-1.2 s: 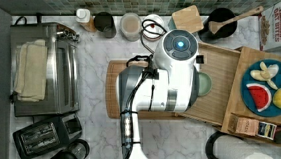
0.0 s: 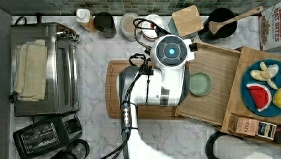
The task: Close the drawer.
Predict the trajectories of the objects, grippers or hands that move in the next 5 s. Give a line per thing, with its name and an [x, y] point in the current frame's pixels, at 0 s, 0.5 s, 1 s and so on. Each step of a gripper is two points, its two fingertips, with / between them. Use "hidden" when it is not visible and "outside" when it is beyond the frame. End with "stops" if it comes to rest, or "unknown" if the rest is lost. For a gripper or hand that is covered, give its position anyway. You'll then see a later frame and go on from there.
wooden drawer with black handle: [208, 83] [208, 83] [208, 83] [208, 83] [208, 83] [211, 84] [219, 86] [235, 90] [253, 94] stops
small green bowl: [200, 84] [200, 84] [200, 84] [200, 84] [200, 84] [203, 85] [211, 87] hidden hidden hidden hidden
gripper: [162, 60]/[158, 58] [160, 65]/[157, 64] [157, 67]/[153, 66] [157, 68]/[154, 67] [164, 68]/[160, 67] [174, 69]/[171, 68] [183, 71]/[179, 70] [202, 78]/[199, 77] [218, 82]/[215, 81] stops

